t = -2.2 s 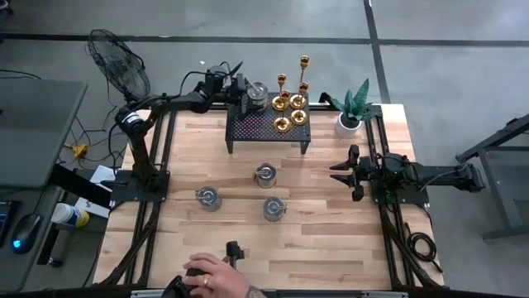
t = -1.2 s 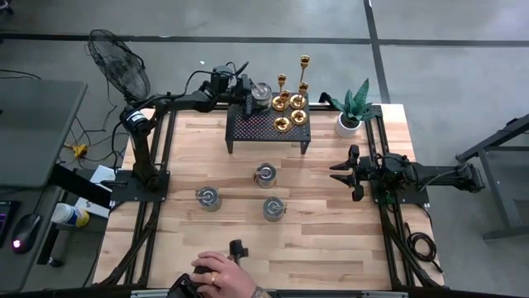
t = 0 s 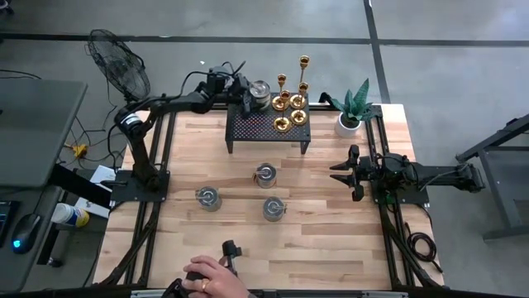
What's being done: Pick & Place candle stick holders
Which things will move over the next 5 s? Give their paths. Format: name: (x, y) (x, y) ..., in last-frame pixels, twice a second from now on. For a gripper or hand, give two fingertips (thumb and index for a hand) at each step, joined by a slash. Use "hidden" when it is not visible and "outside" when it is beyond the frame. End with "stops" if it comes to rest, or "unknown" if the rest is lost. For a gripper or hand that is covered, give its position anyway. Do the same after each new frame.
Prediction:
human hand: (224, 259)/(191, 260) (220, 262)/(185, 265) (216, 264)/(178, 270) (206, 273)/(166, 283) outside outside outside outside outside outside outside
robot's left gripper: (261, 88)/(265, 105) (256, 86)/(262, 103) (256, 86)/(261, 104) (248, 91)/(253, 109) (239, 91)/(245, 110) (228, 100)/(233, 119) (217, 120)/(218, 140) (203, 144)/(209, 160) (204, 167)/(211, 182) (206, 168)/(210, 187) (200, 170)/(203, 191)

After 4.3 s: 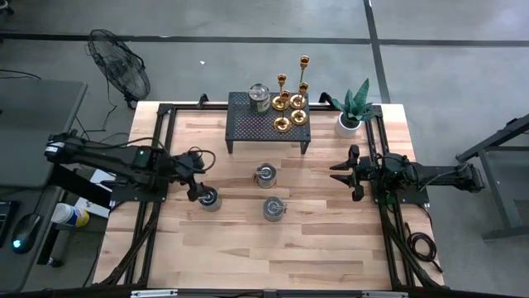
robot's left gripper: (206, 171)/(212, 188) (201, 166)/(206, 186) (197, 177)/(197, 198) (196, 190)/(193, 211) (198, 183)/(198, 204) (201, 187)/(202, 208) (205, 191)/(207, 212) (210, 189)/(215, 209) (215, 186)/(222, 204) (219, 186)/(227, 204) (220, 184)/(229, 201)

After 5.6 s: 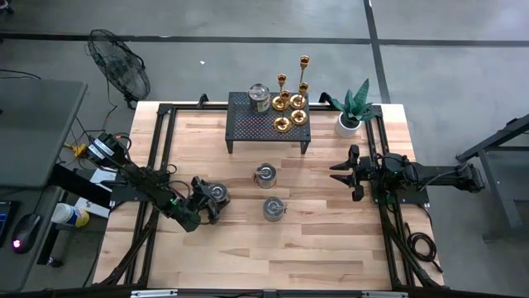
clear glass jar with lid: (218, 195) (226, 197) (226, 179) (229, 159) (233, 140) (236, 120) (236, 112) (236, 105) (237, 100) stops
robot's left gripper: (221, 185)/(230, 201) (230, 187)/(238, 204) (228, 167)/(238, 184) (232, 141)/(245, 156) (243, 126)/(251, 144) (241, 111)/(245, 128) (237, 97)/(244, 113) (236, 92)/(246, 106) (237, 89)/(247, 103) stops

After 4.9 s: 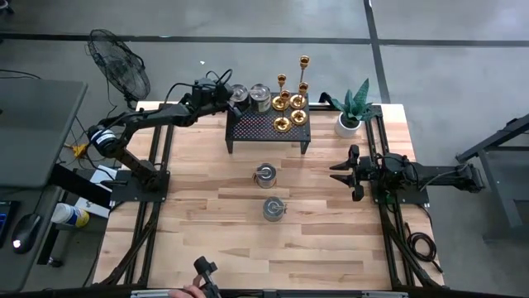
robot's left gripper: (240, 91)/(249, 105) (240, 90)/(249, 104) (240, 91)/(249, 104) (239, 91)/(250, 105) (238, 89)/(249, 103) (238, 90)/(249, 104) (235, 95)/(246, 110) (238, 96)/(247, 111) (241, 95)/(250, 111) (241, 99)/(250, 115) (242, 101)/(250, 117)

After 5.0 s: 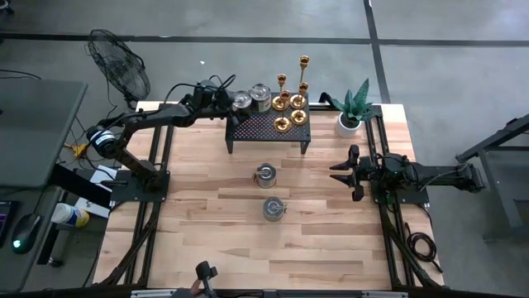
robot's left gripper: (242, 101)/(250, 117) (241, 96)/(248, 113) (243, 90)/(250, 108) (239, 83)/(247, 102) (240, 94)/(243, 113) (251, 113)/(250, 134) (257, 130)/(259, 152) (259, 147)/(262, 168) (259, 154)/(262, 175) (254, 165)/(256, 184) (247, 169)/(249, 187)

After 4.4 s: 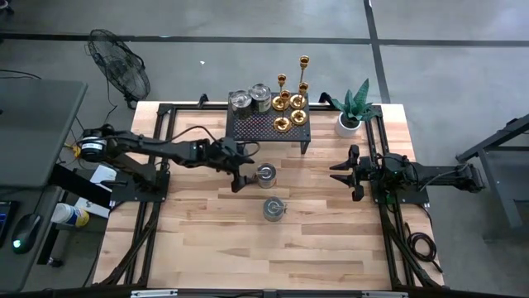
robot's left gripper: (254, 162)/(257, 181) (247, 169)/(248, 188) (247, 164)/(251, 183) (254, 166)/(256, 186) (262, 168)/(264, 188) (267, 168)/(270, 188) (274, 169)/(276, 189) stops

